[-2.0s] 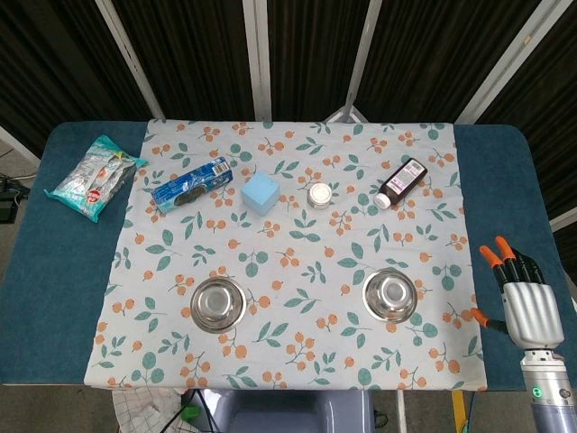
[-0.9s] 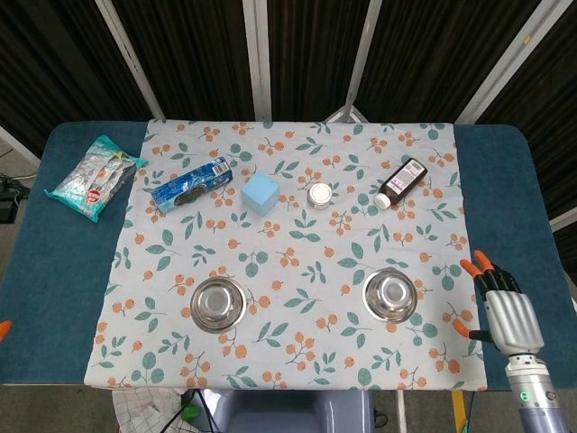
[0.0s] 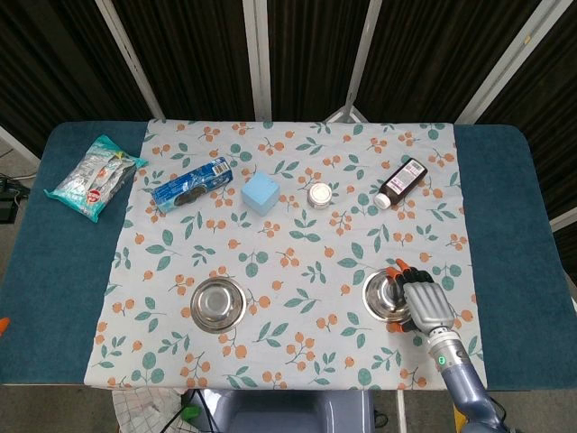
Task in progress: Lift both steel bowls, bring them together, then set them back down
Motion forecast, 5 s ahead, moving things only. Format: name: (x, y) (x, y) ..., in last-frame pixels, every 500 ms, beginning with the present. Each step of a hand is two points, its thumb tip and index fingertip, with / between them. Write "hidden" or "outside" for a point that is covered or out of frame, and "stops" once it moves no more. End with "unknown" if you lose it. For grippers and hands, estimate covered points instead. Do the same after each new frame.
steel bowl: (218, 305) (218, 305) (218, 305) (218, 305) (218, 305) (218, 305) (218, 305) (219, 305) (222, 306) (223, 296) (209, 265)
steel bowl: (389, 296) (389, 296) (388, 298) (384, 291) (387, 284) (395, 277) (405, 271) (412, 267) (418, 265) (422, 259) (405, 240)
left robot hand: (8, 319)/(0, 253) (5, 318)/(0, 253) (6, 318)/(0, 253) (39, 320)/(26, 254) (95, 318)/(98, 254) (165, 322)/(185, 264) (207, 331)/(234, 278) (216, 333)/(244, 284) (221, 333)/(244, 288) (223, 322)/(242, 281) (215, 295)/(225, 244)
right robot hand: (389, 327)/(388, 269) (383, 319)/(379, 266) (381, 319)/(379, 271) (379, 315)/(375, 265) (383, 309)/(378, 257) (391, 302)/(388, 249) (400, 297)/(398, 243) (406, 293)/(405, 239) (410, 290)/(412, 238) (413, 286)/(417, 233) (393, 268)/(401, 211)

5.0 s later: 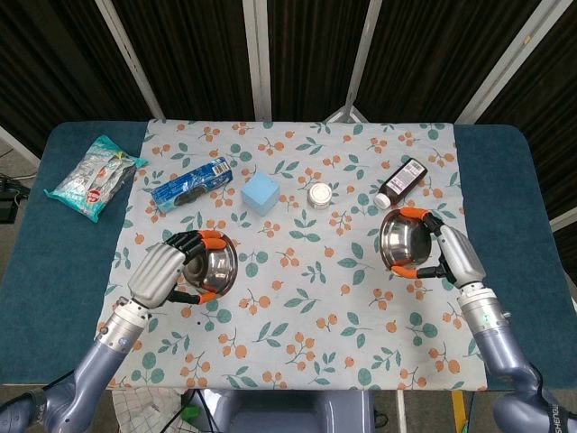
steel bowl: (209, 265) (213, 260) (227, 265) (245, 276) (257, 278) (265, 281) (262, 278) (262, 275) (263, 278) (259, 281) (260, 288)
steel bowl: (405, 240) (381, 236) (357, 251) (345, 256) (334, 264) (320, 266) (311, 263) (303, 266) (288, 278) (292, 272) (300, 269)
left robot hand: (215, 295)/(225, 244) (217, 291)/(223, 239) (233, 297)/(233, 247) (251, 309)/(251, 262) (262, 312)/(263, 267) (269, 315)/(270, 272) (269, 314)/(266, 267) (269, 311)/(266, 261) (272, 311)/(266, 262) (270, 316)/(264, 269) (269, 323)/(266, 278)
right robot hand: (393, 268)/(401, 211) (373, 263)/(371, 201) (355, 279)/(343, 216) (342, 284)/(332, 222) (330, 293)/(321, 229) (316, 296)/(309, 230) (306, 294)/(302, 227) (298, 298)/(293, 231) (282, 311)/(276, 240) (285, 305)/(281, 237) (293, 299)/(289, 233)

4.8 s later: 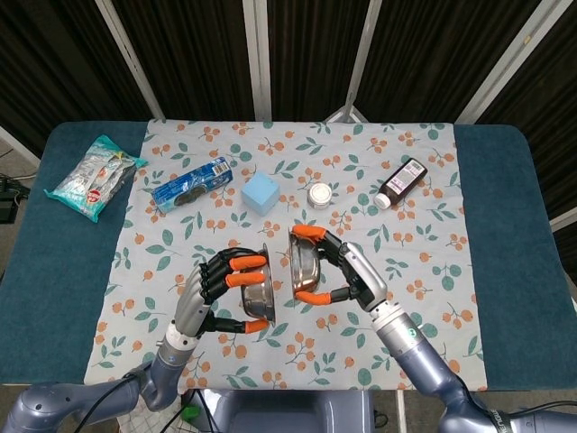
steel bowl: (259, 288) (263, 287) (257, 283) (227, 262) (184, 246) (150, 264) (148, 288) (168, 294) (184, 294) (189, 295) (189, 295)
steel bowl: (304, 264) (295, 275) (302, 272) (339, 252) (373, 249) (389, 266) (389, 292) (385, 301) (380, 303) (372, 300) (374, 301)
left robot hand: (267, 323)/(264, 278) (272, 323)/(268, 278) (266, 318)/(262, 275) (235, 296)/(236, 253) (192, 277)/(198, 231) (158, 292)/(166, 243) (156, 312)/(166, 266) (176, 316)/(185, 273) (190, 316)/(201, 266) (192, 318)/(207, 260) (185, 319)/(200, 253)
right robot hand: (297, 294)/(293, 229) (288, 306)/(282, 238) (295, 303)/(290, 235) (331, 283)/(329, 217) (368, 279)/(362, 218) (390, 294)/(376, 239) (392, 319)/(374, 268) (389, 327)/(371, 279) (386, 329)/(366, 281) (379, 327)/(359, 278) (375, 327)/(357, 265)

